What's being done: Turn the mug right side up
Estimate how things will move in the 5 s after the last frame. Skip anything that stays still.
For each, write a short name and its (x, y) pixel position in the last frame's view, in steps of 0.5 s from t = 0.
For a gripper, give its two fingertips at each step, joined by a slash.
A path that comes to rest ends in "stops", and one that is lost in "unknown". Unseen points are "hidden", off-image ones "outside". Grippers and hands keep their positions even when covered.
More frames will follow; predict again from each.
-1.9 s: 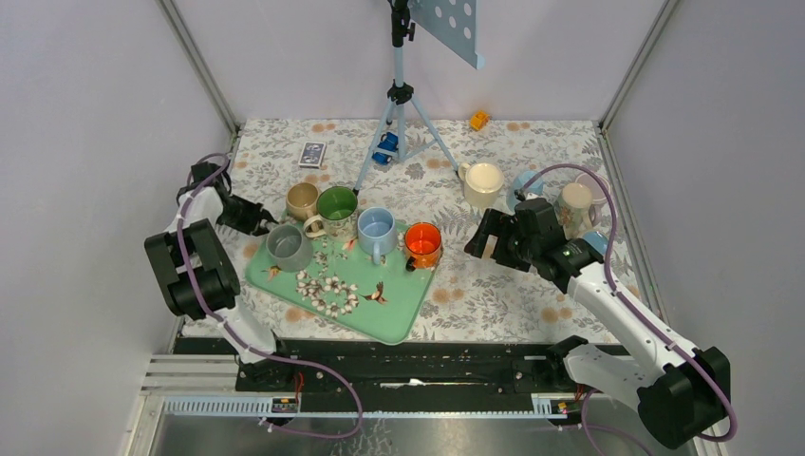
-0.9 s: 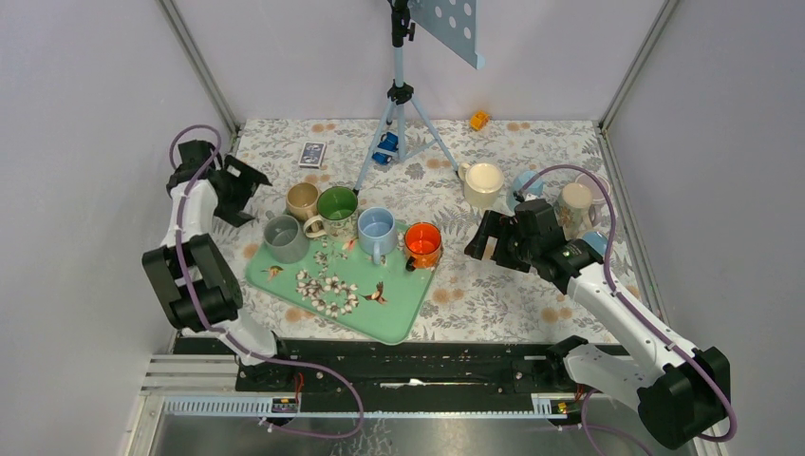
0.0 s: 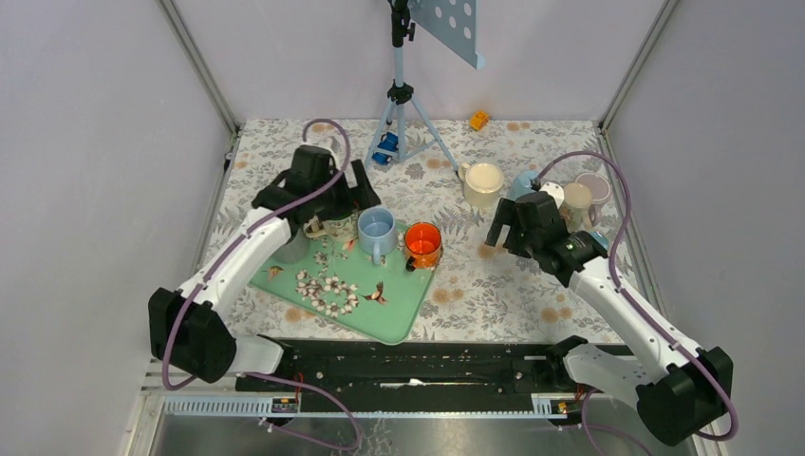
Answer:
blue butterfly mug with yellow inside: (589, 248) hidden hidden hidden (589, 248) (589, 248) (586, 252) (559, 256) (543, 258) stops
robot's left gripper: (348, 211)/(380, 201) (380, 235)/(410, 235) (383, 241)/(412, 242) (384, 242)/(413, 242) (386, 243)/(414, 244) (387, 244)/(414, 244) (389, 248)/(416, 246) (395, 250)/(420, 245) (395, 249)/(420, 244) (396, 249)/(420, 244) (402, 257)/(424, 247)
robot's right gripper: (490, 234)/(525, 244) (544, 230)/(578, 250) (581, 243)/(608, 271) (553, 241)/(579, 265) (562, 254)/(584, 276) (569, 259)/(583, 271) (572, 263)/(578, 268) (542, 267)/(548, 271) (527, 264)/(541, 273) (529, 266)/(542, 274) (532, 269)/(538, 273)

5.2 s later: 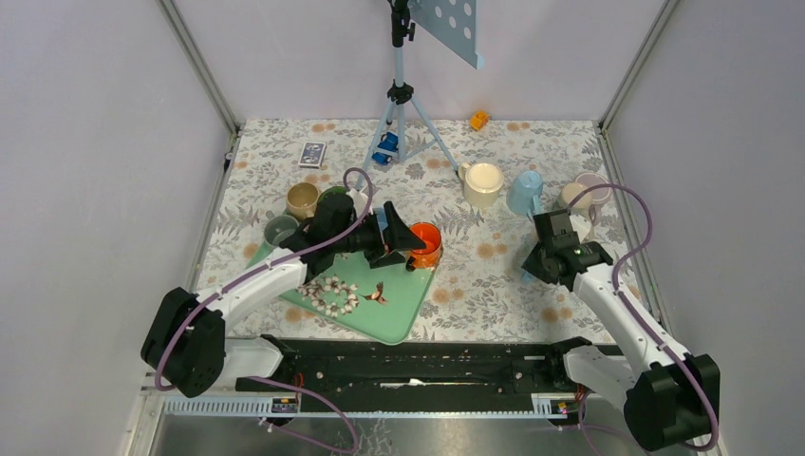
blue butterfly mug with yellow inside: (543, 258) (520, 229) (483, 202) (454, 187) (438, 181) (435, 180) (434, 177) (435, 181) (435, 187) (415, 188) (372, 204)
robot's left gripper: (406, 259)/(426, 245) (419, 247)/(431, 229) (428, 243)/(435, 220) (435, 235)/(436, 213) (437, 225)/(436, 208) (439, 214)/(436, 204) (438, 208)/(436, 203) (437, 211)/(437, 206) (435, 216)/(436, 212) (420, 213)/(423, 210) (368, 232)/(374, 230)
robot's right gripper: (528, 267)/(534, 271) (510, 240)/(515, 244) (479, 214)/(483, 219) (453, 202)/(455, 207) (439, 201)/(441, 205) (435, 200)/(437, 204) (434, 196)/(436, 201) (435, 201)/(438, 209) (434, 200)/(448, 219) (447, 201)/(468, 217) (456, 210)/(484, 223)

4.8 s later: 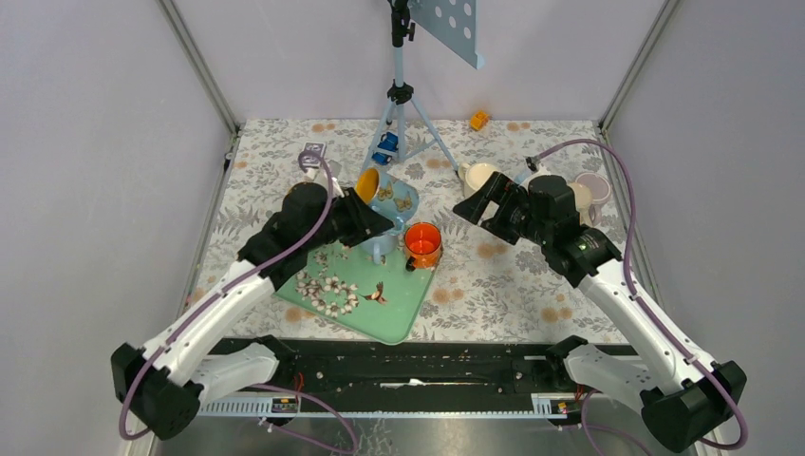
blue butterfly mug with yellow inside: (389, 195) (337, 221) (327, 240) (324, 249) stops
robot's left gripper: (388, 225)/(392, 223) (336, 254)/(342, 252) (330, 269)/(336, 266) (328, 279)/(334, 276) (326, 277)/(333, 274) (329, 271)/(335, 269) (327, 270)/(341, 263) (318, 265)/(345, 254) (321, 243)/(357, 233) (349, 234)/(383, 231) (357, 241)/(389, 243)
robot's right gripper: (455, 208)/(481, 222) (466, 213)/(497, 226) (475, 221)/(507, 234) (473, 222)/(505, 233) (468, 223)/(499, 233) (466, 224)/(496, 233) (465, 225)/(496, 234) (464, 226)/(494, 235) (472, 225)/(504, 235) (521, 204)/(554, 222) (580, 180)/(603, 208)

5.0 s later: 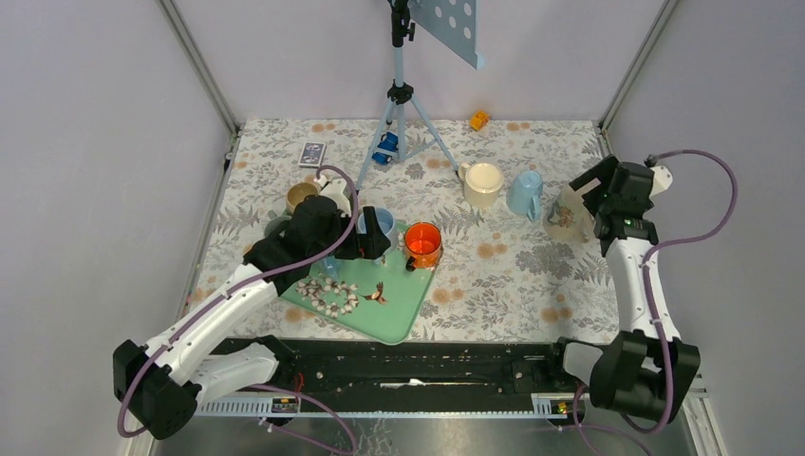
tall cream patterned mug: (570, 212) (570, 212) (569, 212) (561, 213) (556, 215) (556, 215) (557, 215) (556, 215) (555, 218) (554, 222) (537, 217)
robot's left gripper: (357, 241)/(389, 242) (356, 242)/(388, 245) (355, 241)/(387, 244) (356, 240)/(388, 242) (356, 240)/(388, 243) (358, 241)/(390, 244) (359, 242)/(391, 245) (360, 243)/(392, 245) (362, 244)/(393, 246) (377, 248)/(405, 248) (391, 252)/(415, 247)
robot's right gripper: (579, 180)/(603, 208) (597, 180)/(606, 210) (587, 186)/(593, 216) (575, 194)/(582, 222) (543, 203)/(560, 229) (542, 211)/(568, 231) (547, 218)/(566, 229) (549, 223)/(561, 229) (549, 224)/(555, 227) (545, 230)/(551, 233) (537, 238)/(542, 241)

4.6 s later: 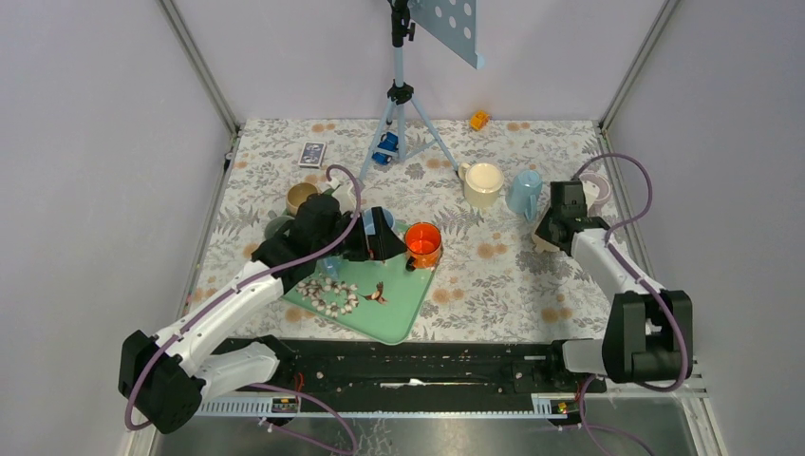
tall cream patterned mug: (553, 223) (535, 216) (516, 208) (496, 203) (474, 199) (457, 195) (454, 194) (453, 195) (449, 194) (445, 191) (443, 187)
robot's left gripper: (379, 248)/(406, 247) (393, 253)/(416, 247) (412, 247)/(429, 235) (429, 236)/(441, 217) (437, 219)/(443, 196) (439, 216)/(443, 194) (434, 216)/(451, 210) (429, 212)/(449, 211) (437, 210)/(454, 210) (436, 204)/(448, 204) (429, 199)/(441, 199)
robot's right gripper: (544, 231)/(550, 235) (535, 238)/(541, 242) (514, 225)/(519, 228) (482, 201)/(485, 204) (455, 184)/(457, 187) (447, 188)/(448, 190) (437, 183)/(439, 185) (432, 188)/(435, 190) (428, 186)/(431, 189) (426, 181)/(429, 184) (422, 178)/(425, 181)

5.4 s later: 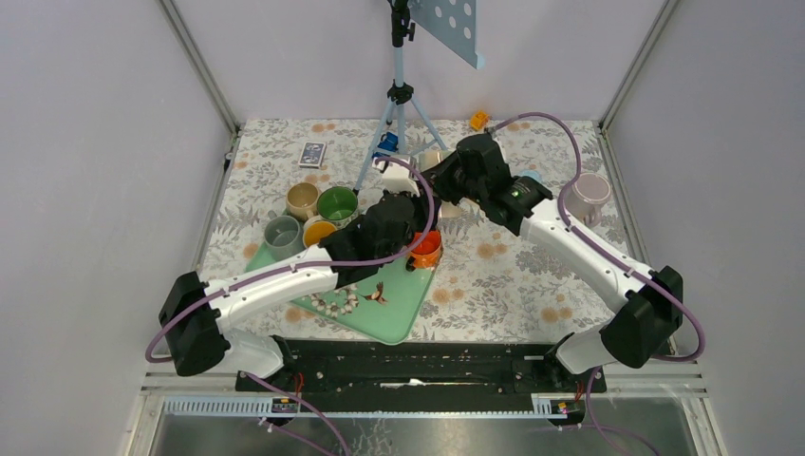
tall cream patterned mug: (441, 186) (432, 192) (400, 204) (393, 232) (386, 261) (379, 288) (376, 300) (376, 300) (377, 299) (376, 294) (373, 288)
robot's left gripper: (430, 197)/(436, 197) (425, 203)/(431, 204) (402, 207)/(408, 207) (392, 205)/(398, 205) (378, 232)/(384, 231) (376, 270)/(382, 268) (374, 278)/(380, 276) (377, 276)/(382, 273) (379, 273)/(384, 270) (377, 269)/(382, 267) (375, 261)/(380, 258)
robot's right gripper: (420, 176)/(423, 179) (415, 181)/(419, 185) (408, 176)/(416, 181) (406, 176)/(433, 186) (413, 191)/(445, 195) (416, 219)/(447, 218) (406, 257)/(436, 248) (384, 298)/(409, 275) (382, 291)/(398, 277) (383, 287)/(392, 279) (382, 278)/(390, 272)

